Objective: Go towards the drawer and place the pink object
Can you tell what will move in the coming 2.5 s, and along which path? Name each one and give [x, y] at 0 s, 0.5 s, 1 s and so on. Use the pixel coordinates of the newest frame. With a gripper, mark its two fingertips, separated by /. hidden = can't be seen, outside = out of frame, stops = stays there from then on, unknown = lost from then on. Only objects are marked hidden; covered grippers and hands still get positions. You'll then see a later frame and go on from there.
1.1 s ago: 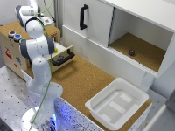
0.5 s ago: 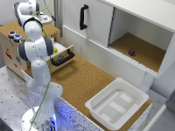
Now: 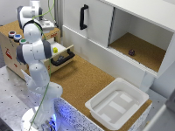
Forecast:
gripper: [41, 39]/[37, 39] [45, 49]/[41, 50] [49, 51]/[46, 52] [53, 50]/[49, 50] [53, 49]/[50, 50] [54, 45]/[45, 46]

